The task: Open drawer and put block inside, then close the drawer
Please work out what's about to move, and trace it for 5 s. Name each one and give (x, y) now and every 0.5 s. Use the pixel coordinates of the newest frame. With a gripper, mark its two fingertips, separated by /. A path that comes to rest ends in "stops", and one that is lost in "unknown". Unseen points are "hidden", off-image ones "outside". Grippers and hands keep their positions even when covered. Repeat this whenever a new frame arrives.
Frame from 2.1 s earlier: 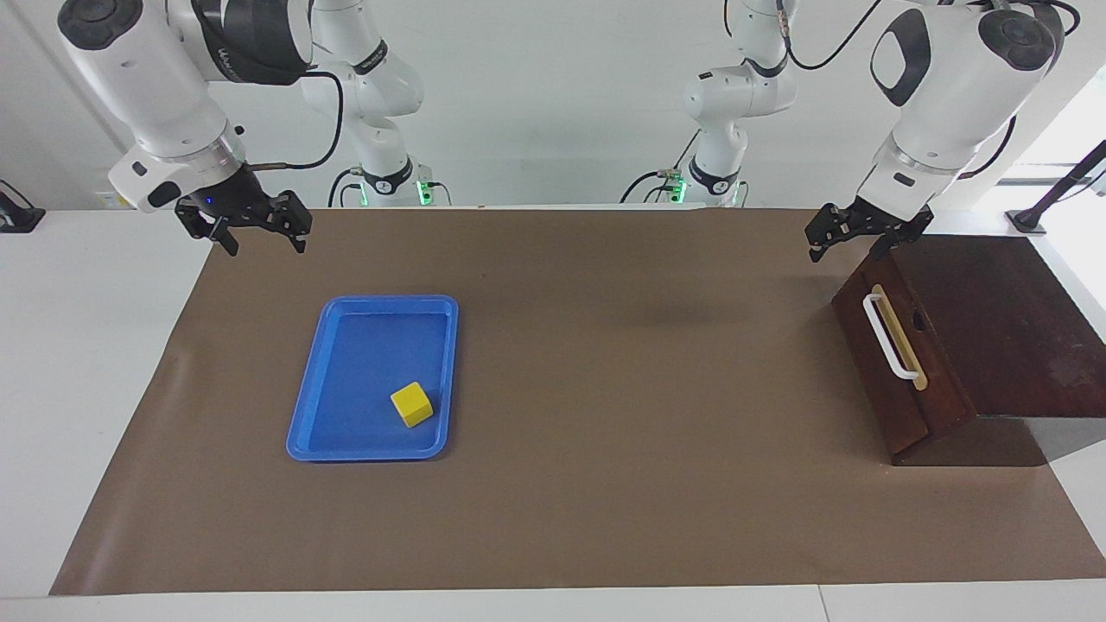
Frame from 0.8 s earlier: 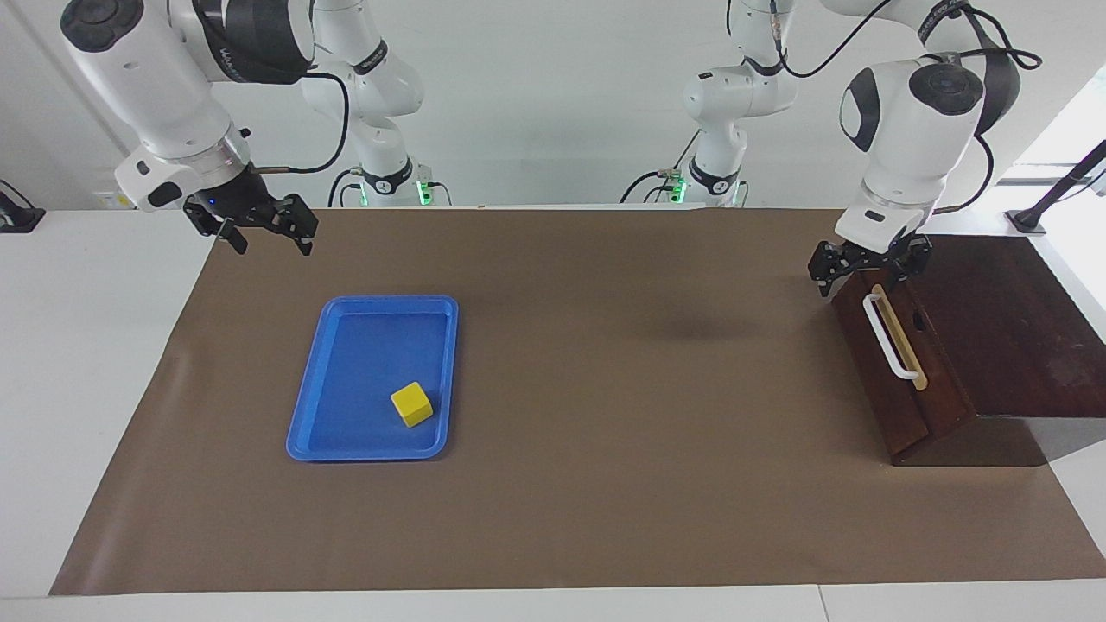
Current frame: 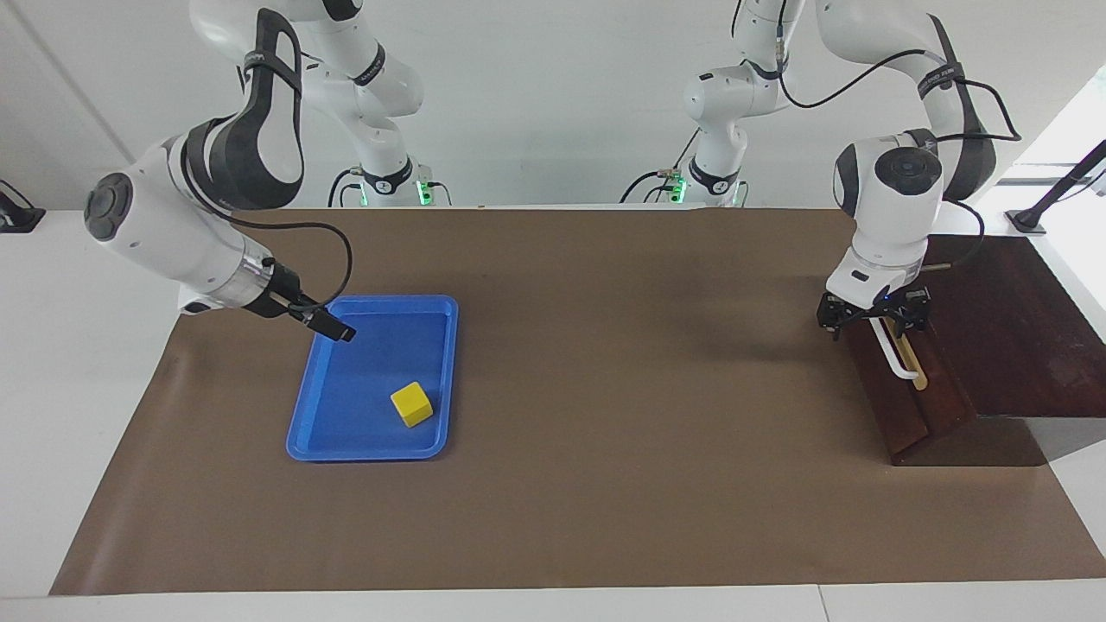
yellow block: (411, 404) (411, 404) (411, 404) (411, 404) (411, 404) (411, 404) (411, 404) (410, 403) (462, 391) (537, 375) (571, 368)
wooden drawer with white handle: (952, 340) (952, 340) (917, 340) (869, 340) stops
robot's left gripper: (836, 343)/(893, 341) (834, 351)/(890, 348) (761, 355)/(815, 352) (752, 348)/(806, 342) (752, 310)/(803, 294) (720, 308)/(748, 275) (695, 307)/(704, 266) (682, 298)/(673, 255) (680, 305)/(663, 260) (652, 340)/(627, 295) (594, 360)/(573, 316)
robot's right gripper: (328, 318)/(358, 344) (354, 351)/(376, 385) (368, 385)/(385, 424) (390, 390)/(408, 430) (390, 388)/(408, 429) (393, 387)/(412, 427) (401, 393)/(414, 418) (401, 394)/(413, 417) (419, 373)/(428, 400) (529, 361)/(537, 390) (563, 356)/(570, 385)

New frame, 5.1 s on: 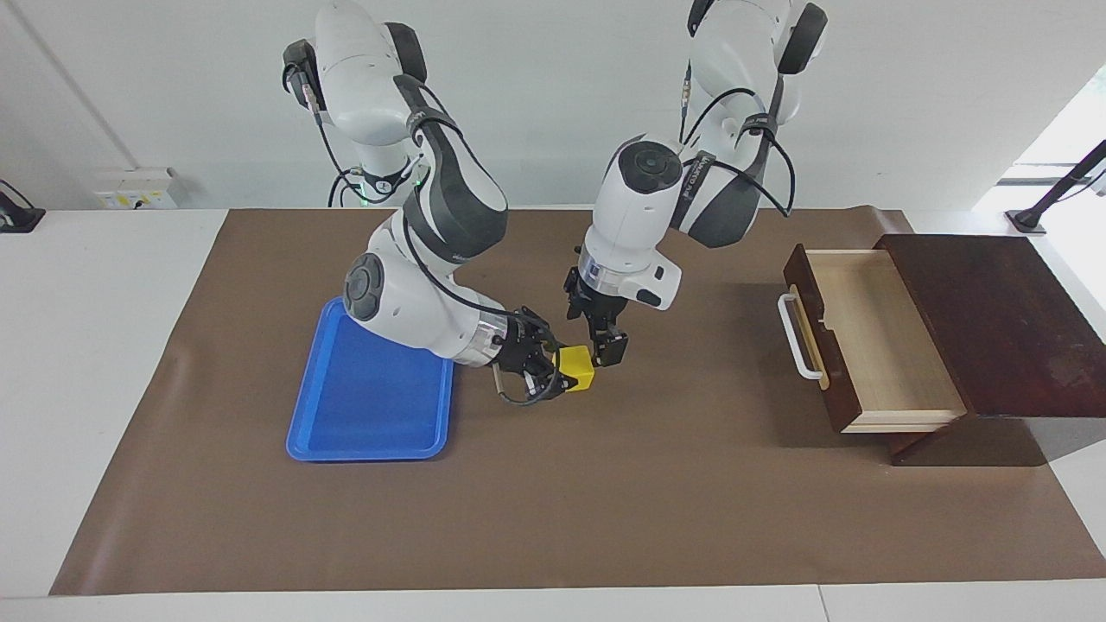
yellow block: (574, 368) (574, 363) (573, 363) (570, 363) (567, 363) (570, 362) (601, 351) (757, 308) (861, 311) (865, 311) (855, 310)
robot's left gripper: (596, 364)/(574, 320) (605, 383)/(580, 338) (594, 381)/(570, 337) (584, 382)/(567, 349) (580, 382)/(567, 354) (579, 381)/(567, 354) (604, 368)/(593, 341) (776, 321)/(765, 291) (891, 325)/(880, 298) (875, 322)/(864, 296) (876, 326)/(860, 293)
robot's right gripper: (564, 355)/(571, 383) (564, 349)/(571, 377) (563, 349)/(570, 378) (561, 350)/(569, 378) (557, 349)/(565, 378) (556, 348)/(564, 378) (550, 333)/(561, 384) (541, 337)/(550, 389) (457, 340)/(469, 388) (351, 310)/(388, 338) (266, 254)/(327, 259)

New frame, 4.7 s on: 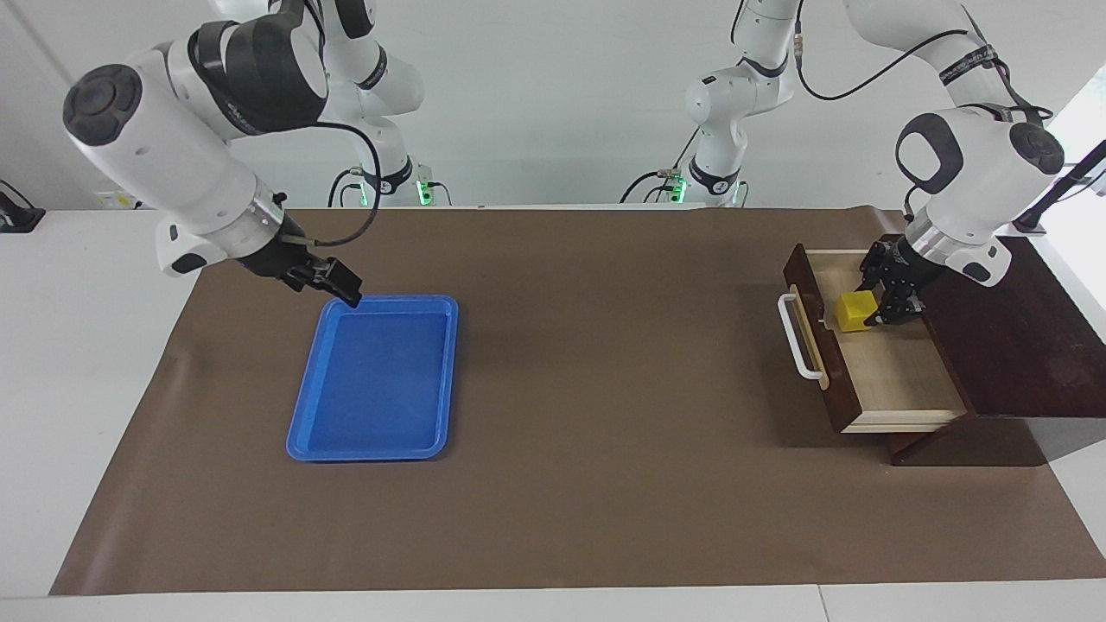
wooden drawer with white handle: (869, 340) (869, 340) (869, 340) (890, 340) (921, 340) (944, 340) stops
robot's left gripper: (871, 323)/(860, 298) (893, 322)/(873, 280) (810, 332)/(799, 287) (833, 343)/(819, 299) (894, 340)/(872, 296) (920, 338)/(896, 295) (896, 341)/(878, 297) (840, 291)/(852, 250) (811, 255)/(861, 239) stops
robot's right gripper: (308, 290)/(358, 306) (246, 218)/(311, 221) (252, 238)/(315, 238) (241, 244)/(304, 245) stops

